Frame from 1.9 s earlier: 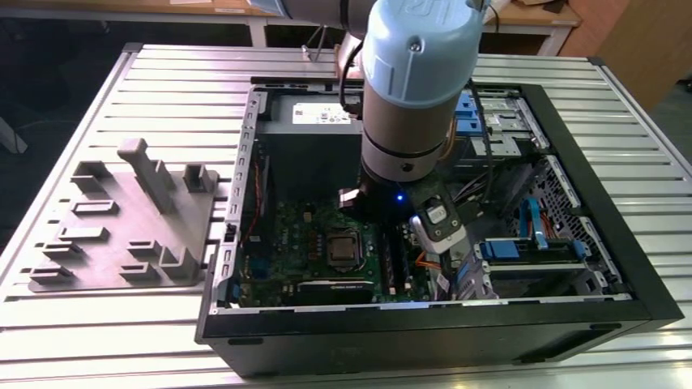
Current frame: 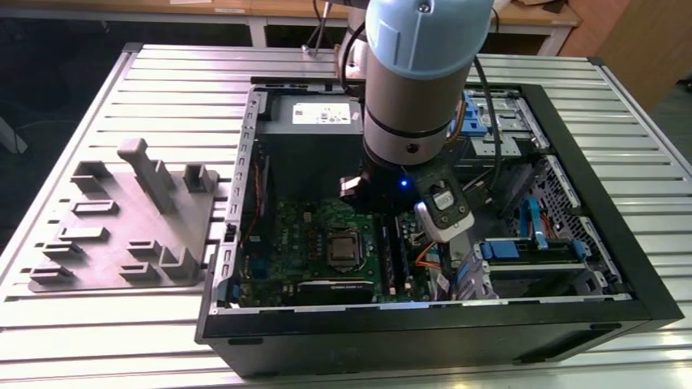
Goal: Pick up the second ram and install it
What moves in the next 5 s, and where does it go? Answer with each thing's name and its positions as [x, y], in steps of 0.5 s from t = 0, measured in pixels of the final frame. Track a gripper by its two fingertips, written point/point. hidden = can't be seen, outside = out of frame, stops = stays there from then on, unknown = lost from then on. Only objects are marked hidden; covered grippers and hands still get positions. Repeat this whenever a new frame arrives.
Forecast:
gripper: [395, 228]/[395, 228] [395, 228]/[395, 228] [395, 228]/[395, 228] [395, 226]/[395, 226] [394, 222]/[394, 222] [393, 216]/[393, 216] stops

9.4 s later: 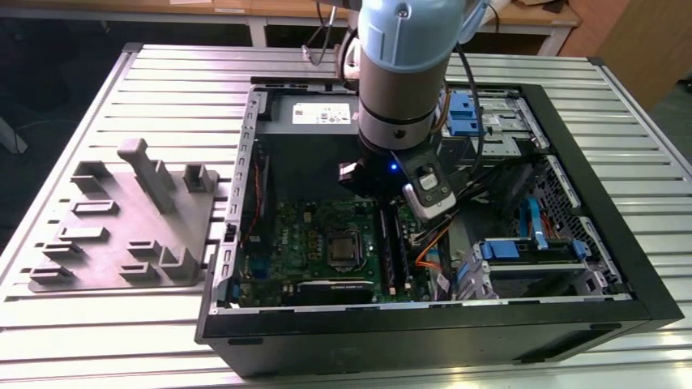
gripper: [390, 212]/[390, 212] [391, 208]/[391, 208] [391, 207]/[391, 207] [391, 209]/[391, 209] [392, 214]/[392, 214] [393, 218]/[393, 218] [394, 225]/[394, 225] [395, 233]/[395, 233] [396, 240]/[396, 240] [396, 247]/[396, 247] [397, 251]/[397, 251]

